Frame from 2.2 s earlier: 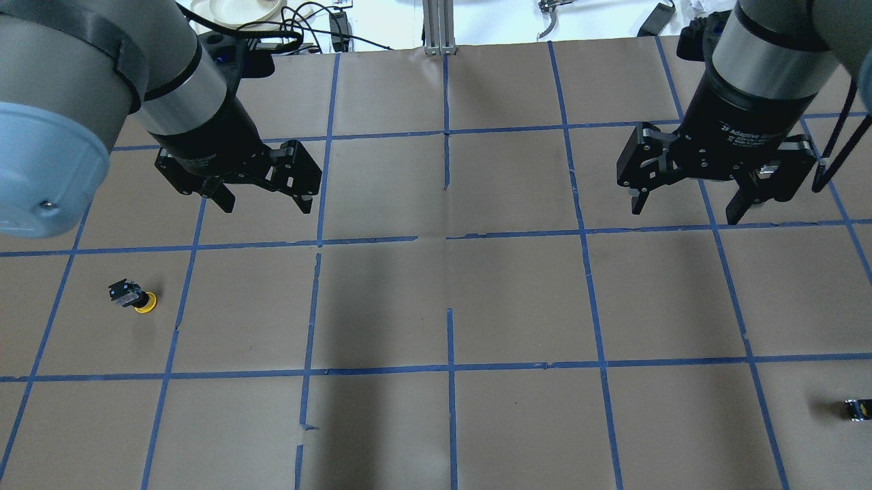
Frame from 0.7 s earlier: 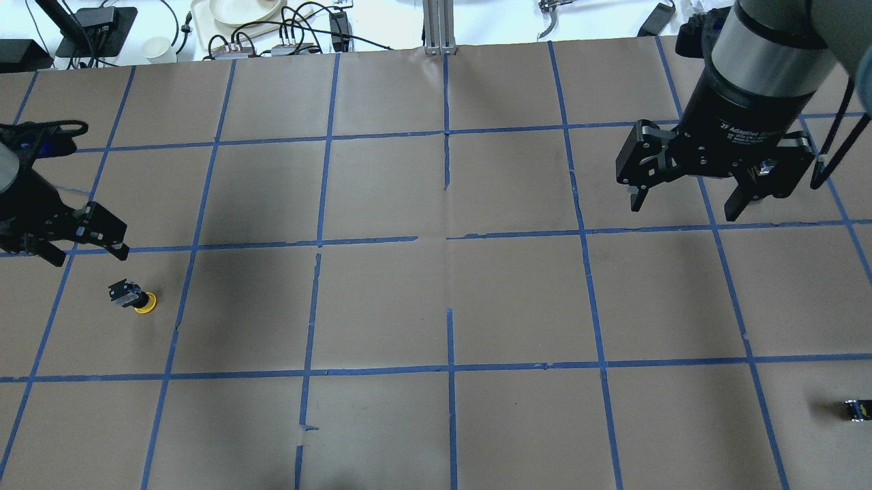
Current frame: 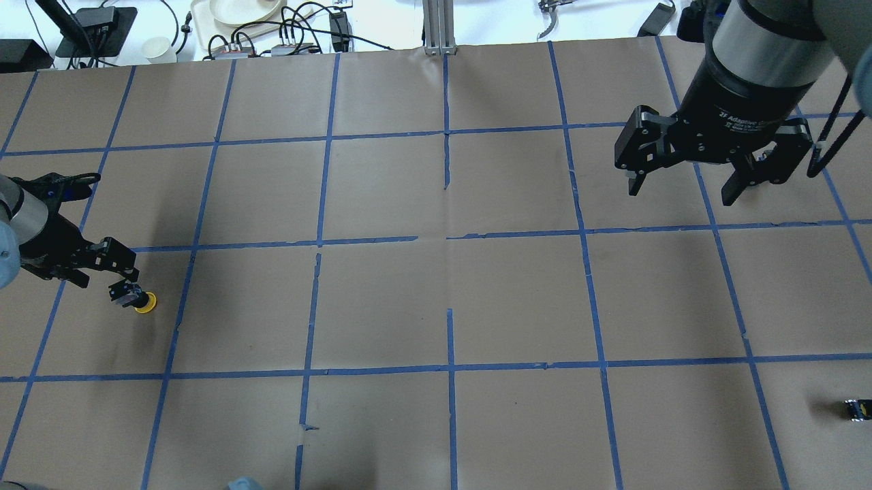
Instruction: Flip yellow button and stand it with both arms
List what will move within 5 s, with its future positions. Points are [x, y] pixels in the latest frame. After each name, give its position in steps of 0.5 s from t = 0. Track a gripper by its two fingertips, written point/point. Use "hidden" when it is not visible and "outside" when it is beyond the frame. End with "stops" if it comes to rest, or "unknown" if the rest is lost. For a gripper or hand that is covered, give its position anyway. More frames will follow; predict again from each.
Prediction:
yellow push button: [132, 295] [133, 295] [135, 295] [199, 265] [293, 220] [387, 174] [434, 155] [467, 145] [495, 134] [512, 127] [516, 128]
robot's left gripper: [89, 284]/[136, 278] [98, 291]/[142, 285] [113, 293]/[136, 290] [162, 282]/[181, 278] [301, 235]/[310, 227] [383, 183]/[381, 169] [434, 165]/[426, 149] [457, 159]/[448, 142] [477, 150]/[467, 133] [492, 145]/[483, 127] [494, 146]/[485, 128]
robot's right gripper: [636, 189]/[721, 199] [635, 190]/[720, 200] [631, 202]/[715, 211] [630, 207]/[713, 216] [629, 208]/[712, 217] [606, 187]/[682, 208] [574, 122]/[631, 170] [546, 83]/[590, 145] [527, 69]/[564, 139] [496, 73]/[534, 145] [513, 68]/[551, 138]

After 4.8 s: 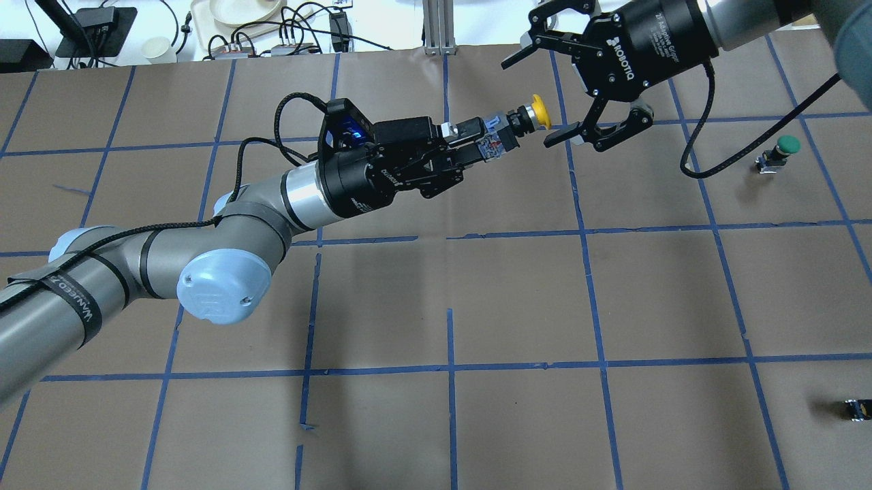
yellow push button: [515, 127] [516, 129] [517, 130] [518, 132] [529, 129] [543, 125] [649, 153] [728, 179] [793, 214] [825, 237] [830, 244]
robot's left gripper: [494, 145]/[484, 127] [495, 147]/[486, 129] [495, 148]/[486, 129] [496, 149]/[486, 131] [495, 155]/[482, 129] [490, 164]/[471, 118] [468, 181]/[490, 140] [376, 172]/[427, 147] [262, 176]/[328, 173] [236, 185]/[304, 188] [230, 195]/[300, 198]
robot's right gripper: [505, 68]/[543, 140] [517, 73]/[552, 138] [516, 87]/[550, 149] [516, 96]/[545, 150] [518, 108]/[536, 140] [533, 103]/[551, 134] [648, 128]/[671, 147] [723, 163]/[750, 164] [792, 199]/[820, 200] [827, 225]/[856, 230] [831, 228]/[859, 238]

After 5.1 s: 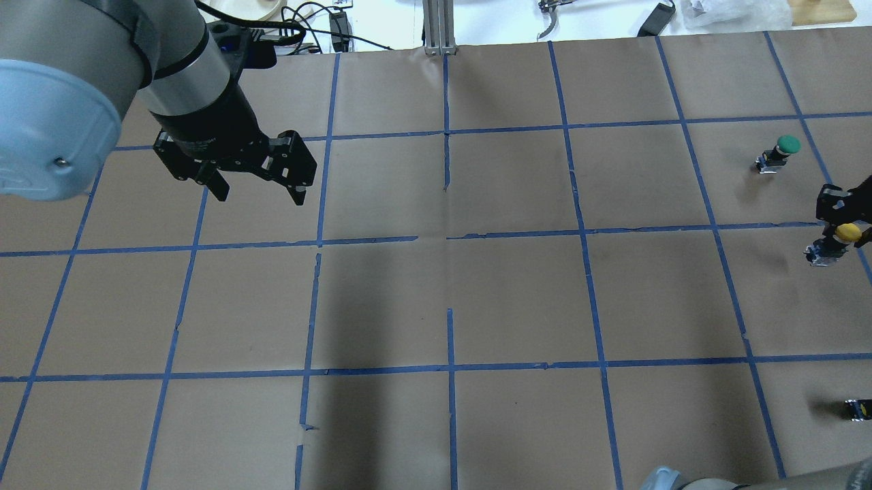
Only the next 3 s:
yellow push button: [831, 245] [817, 254] [815, 261] stops
robot's right gripper: [829, 230]/[856, 241] [815, 240]/[841, 252] [815, 243]/[844, 256] [802, 233]/[861, 258] [797, 220]/[862, 243] [745, 192]/[822, 205] [658, 216]/[739, 216]

